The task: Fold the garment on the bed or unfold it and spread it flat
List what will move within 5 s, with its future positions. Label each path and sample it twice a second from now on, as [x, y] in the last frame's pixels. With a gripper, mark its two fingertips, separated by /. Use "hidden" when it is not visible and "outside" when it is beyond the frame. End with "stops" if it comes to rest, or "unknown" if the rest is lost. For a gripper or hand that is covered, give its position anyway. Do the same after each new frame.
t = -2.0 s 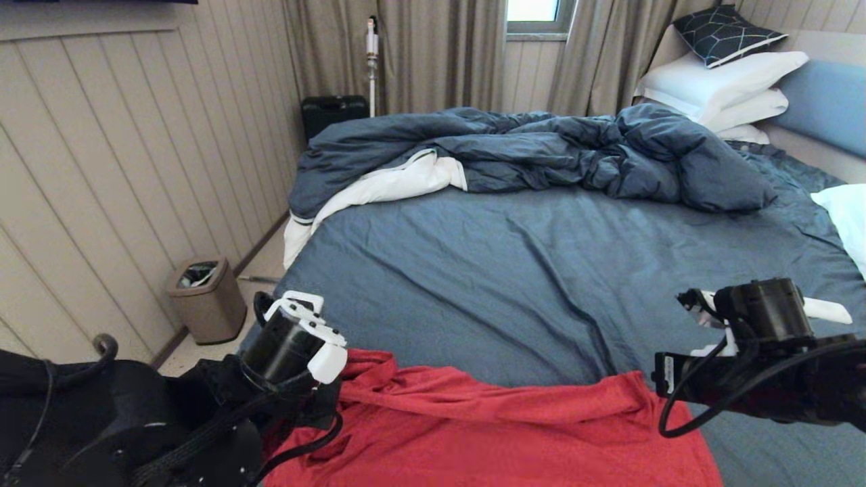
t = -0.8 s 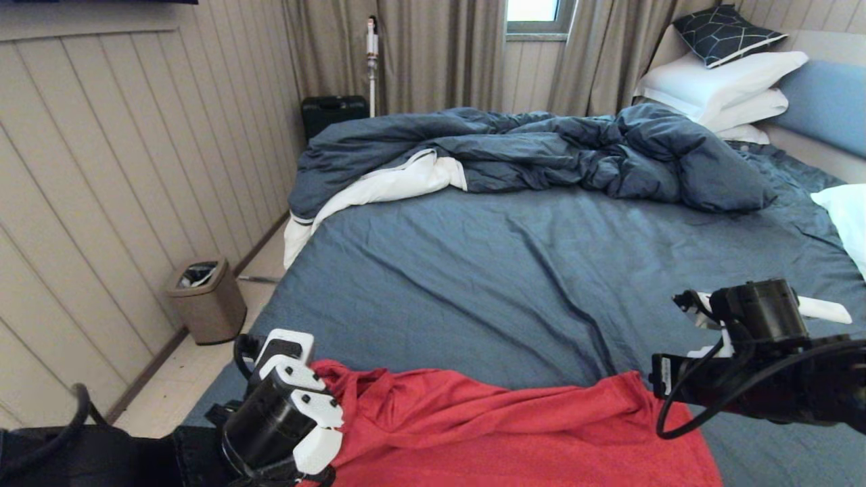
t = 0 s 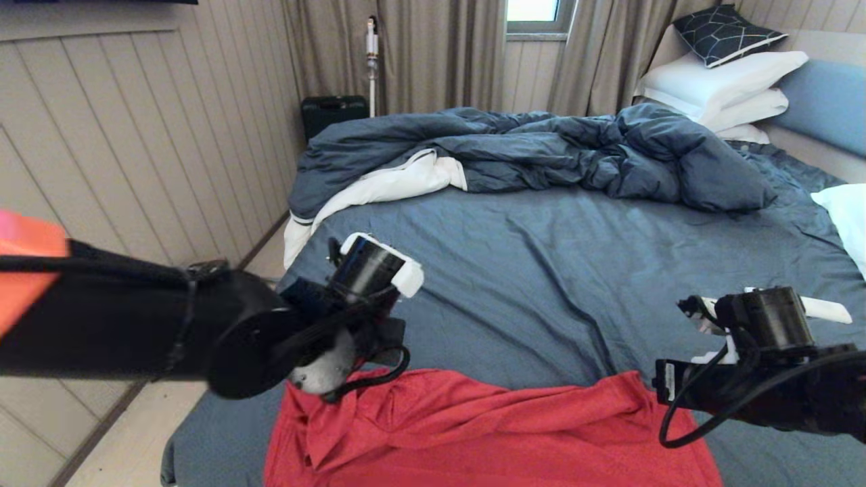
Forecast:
robot's left gripper: [361, 332]/[363, 332] [372, 349]/[373, 350] [347, 382]/[348, 383] [313, 412]/[314, 412] [267, 422]/[269, 422] [197, 452]/[199, 451] [199, 451]/[201, 451] [201, 455]/[203, 455] stops
robot's right gripper: [655, 387]/[657, 387] [654, 390]/[657, 390] [655, 393]/[658, 394] [655, 395]/[657, 395] [634, 383]/[636, 383] [622, 366]/[624, 366] [617, 377]/[654, 380] [607, 381]/[662, 387] [631, 386]/[633, 386] [648, 392]/[651, 392] [690, 444]/[693, 444]

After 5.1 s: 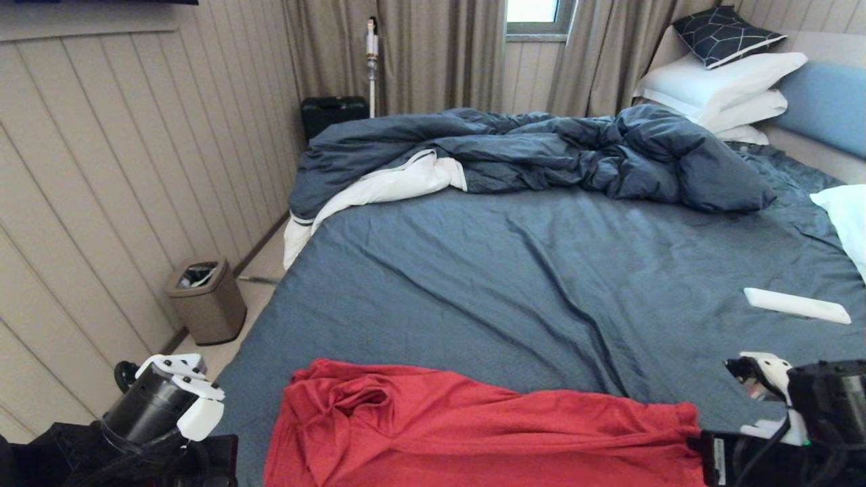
robot's left gripper: [204, 458]/[206, 458] [204, 459]/[206, 459] [204, 460]/[206, 460] [204, 460]/[206, 460] [204, 447]/[206, 447] [242, 402]/[244, 402] [341, 369]/[342, 370] [396, 377]/[397, 377] [376, 376]/[377, 376] [352, 405]/[353, 406] [326, 433]/[327, 434]
robot's right gripper: [692, 445]/[695, 445] [706, 449]/[709, 449] [723, 475]/[725, 475] [702, 477]/[746, 478] [694, 435]/[738, 437] [676, 406]/[678, 406] [623, 420]/[625, 420] [607, 438]/[609, 438] [603, 441]/[605, 441] stops

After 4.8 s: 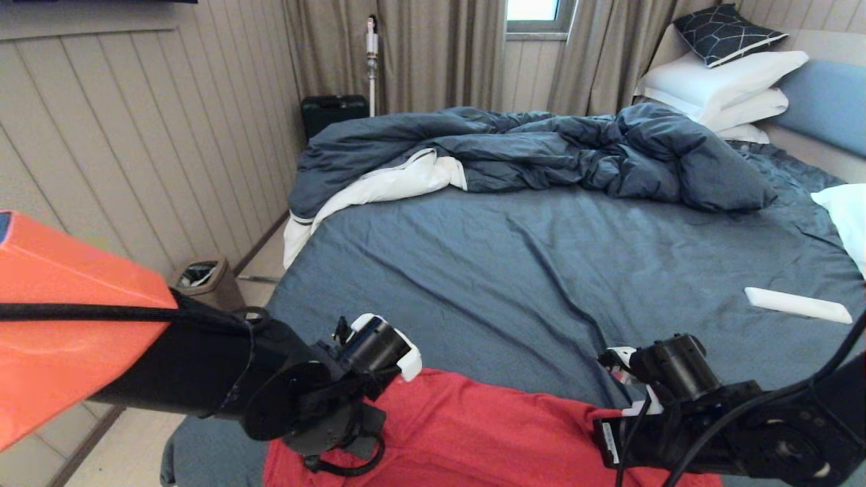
red T-shirt: [483, 444] [483, 444] [483, 444] [483, 444] [483, 444] [483, 444] [483, 444] [483, 444] [489, 441] [500, 435] [530, 429]
robot's left gripper: [336, 421]/[338, 422] [318, 459]/[319, 460] [281, 443]/[282, 443] [194, 476]/[196, 476] outside outside stops
robot's right gripper: [599, 443]/[601, 442] [599, 442]/[601, 441] [610, 431]/[612, 431] [649, 430]/[660, 431] [682, 469]/[737, 471] [668, 467]/[737, 472] [652, 460]/[724, 464] [639, 453]/[710, 457] [662, 455]/[676, 455] [670, 425]/[674, 425] [713, 403]/[717, 403]

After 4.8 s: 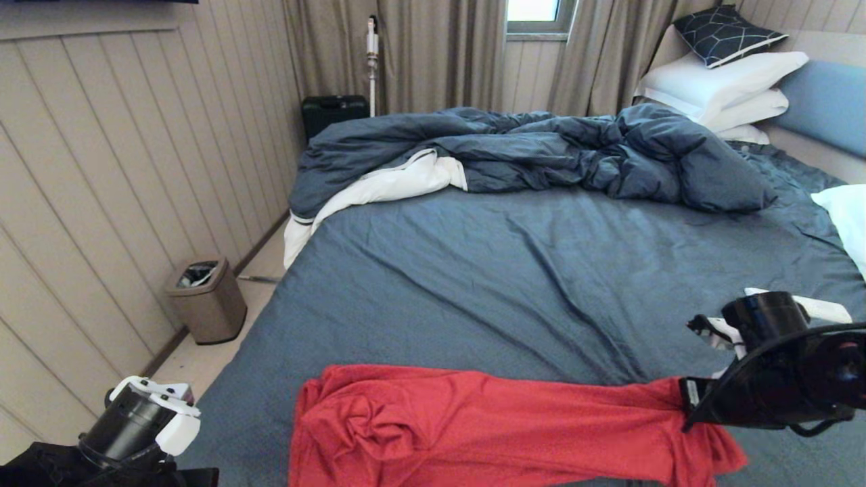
red T-shirt: [506, 432] [565, 425] [612, 420] [585, 423] [561, 426] [545, 425] [535, 425] [527, 430] [519, 434] stops
robot's right gripper: [690, 413]/[694, 414] [758, 387]/[762, 388] [810, 372]/[815, 373] [725, 364]/[729, 365] [612, 375]/[615, 374] [542, 371]/[544, 370] [513, 381]/[515, 379] [508, 384]/[510, 381] [490, 398]/[512, 375] [525, 404]/[550, 383] [599, 426]/[600, 425]

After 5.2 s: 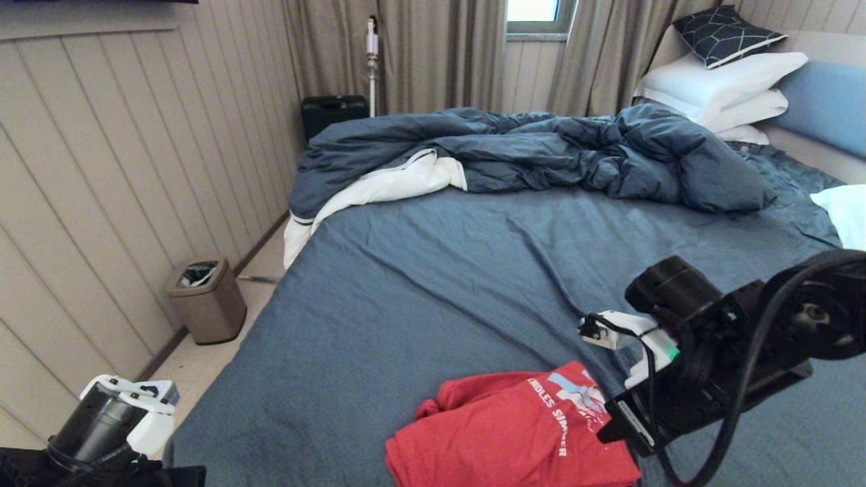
robot's left gripper: outside outside [287, 403]/[289, 403] [376, 406]/[377, 407] [411, 397]/[443, 426] [430, 396]/[474, 439] [423, 405]/[471, 453] [437, 412]/[462, 436] [450, 423]/[451, 424] [455, 395]/[457, 396] [447, 396]/[448, 397]
robot's right gripper: [605, 441]/[607, 439] [564, 427]/[565, 426] [609, 399]/[611, 399] [661, 397]/[662, 397] [669, 397]/[671, 397] stops

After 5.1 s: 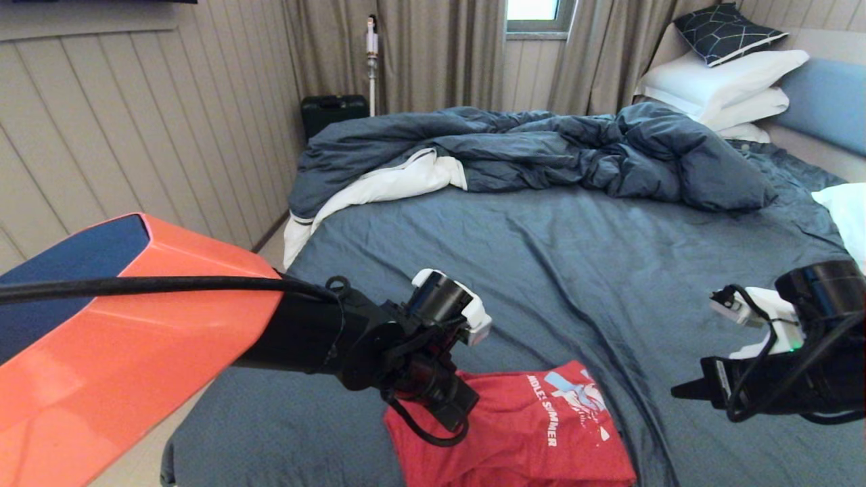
robot's left gripper: [442, 394]/[451, 403] [423, 382]/[463, 417] [335, 400]/[387, 438] [209, 438]/[211, 438] outside outside outside outside outside outside outside
robot's right gripper: [675, 399]/[677, 399] [675, 398]/[677, 398] [676, 402]/[678, 403] [693, 412]/[695, 412] outside outside outside outside outside outside outside

